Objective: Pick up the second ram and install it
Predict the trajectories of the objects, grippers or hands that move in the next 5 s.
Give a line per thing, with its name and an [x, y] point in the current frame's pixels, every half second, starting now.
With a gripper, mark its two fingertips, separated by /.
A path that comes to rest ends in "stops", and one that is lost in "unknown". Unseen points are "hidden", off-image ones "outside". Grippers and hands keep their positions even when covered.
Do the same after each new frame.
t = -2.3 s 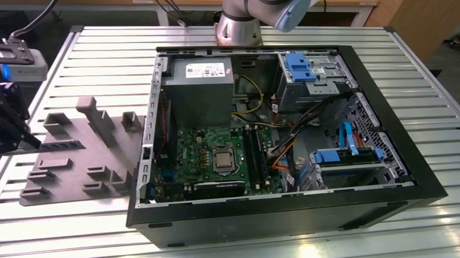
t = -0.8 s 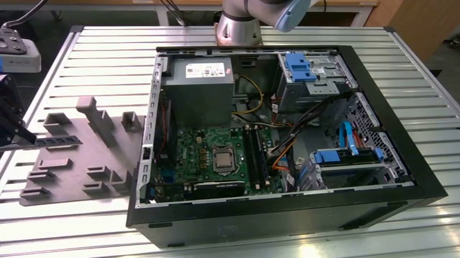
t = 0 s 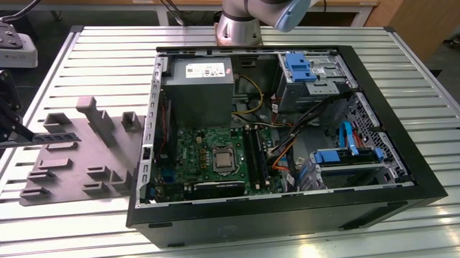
RAM stick: [36, 140] [35, 138] [34, 136] [33, 134] [32, 133] [31, 131] [30, 130] [29, 128] [28, 127] stops
gripper: [28, 140]/[27, 141] [27, 138]/[26, 139] [25, 137]/[25, 137] [23, 134]/[23, 135] [22, 133]/[22, 134] [20, 131]/[20, 132] [19, 130]/[19, 131] [17, 128]/[17, 129] [16, 127]/[15, 128] [14, 125]/[13, 126] [12, 123]/[12, 124]

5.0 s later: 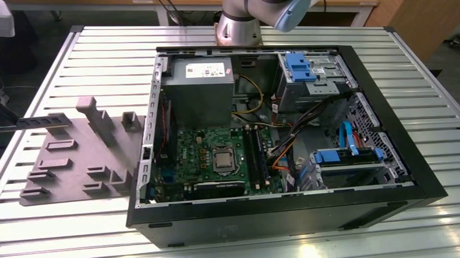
RAM stick: [26, 124] [25, 122] [24, 120] [23, 118] [22, 117] [21, 115] [21, 114] [20, 113] [19, 111] [18, 110] [18, 107]
gripper: [12, 123]/[12, 124] [10, 122]/[10, 123] [9, 120]/[8, 121] [7, 118]/[6, 119] [5, 116]/[4, 117] [3, 114]/[2, 116] [2, 113]/[1, 114] [0, 112]/outside outside outside outside

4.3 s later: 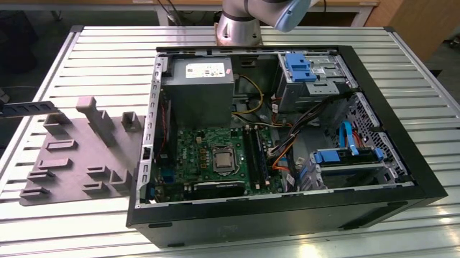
RAM stick: [19, 110] [18, 108] [17, 106] [17, 104] [16, 102] [15, 100] [15, 99] [16, 99] [17, 99] stops

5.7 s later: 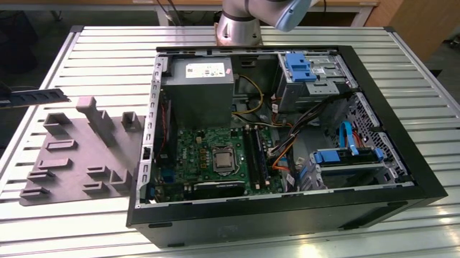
RAM stick: [23, 98] [25, 98] [27, 98] [30, 98] [32, 98] [34, 98] [37, 98] [39, 98] [41, 98] [42, 98] [44, 98]
gripper: [5, 98]/[4, 99] [9, 98]/[9, 99] [12, 98]/[12, 99] [15, 98]/[15, 99] [19, 98]/[19, 99] [23, 98]/[23, 99] [28, 97]/[28, 98] [31, 97]/[31, 98] [33, 97]/[33, 98] [36, 97]/[35, 98] [38, 97]/[38, 98]

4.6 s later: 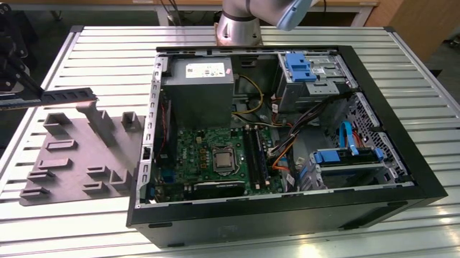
RAM stick: [42, 98] [45, 98] [48, 98] [51, 98] [54, 98] [56, 98] [59, 98] [61, 97] [63, 97] [65, 97] [67, 97]
gripper: [36, 97]/[36, 98] [39, 97]/[39, 98] [42, 97]/[42, 98] [46, 97]/[45, 98] [49, 97]/[48, 98] [51, 96]/[51, 98] [54, 96]/[54, 97] [56, 96]/[56, 97] [58, 96]/[58, 97] [60, 96]/[59, 97] [62, 96]/[62, 97]

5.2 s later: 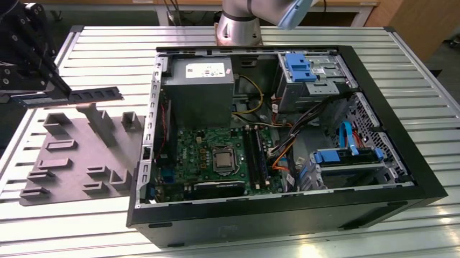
RAM stick: [68, 97] [73, 97] [78, 97] [83, 97] [89, 97] [94, 97] [98, 97] [103, 97] [108, 97] [112, 96] [115, 96]
gripper: [64, 96]/[63, 97] [68, 96]/[67, 97] [73, 96]/[73, 97] [79, 96]/[79, 97] [85, 95]/[85, 96] [90, 95]/[89, 96] [94, 95]/[94, 96] [99, 95]/[98, 96] [103, 95]/[103, 96] [107, 94]/[107, 96] [111, 94]/[111, 95]

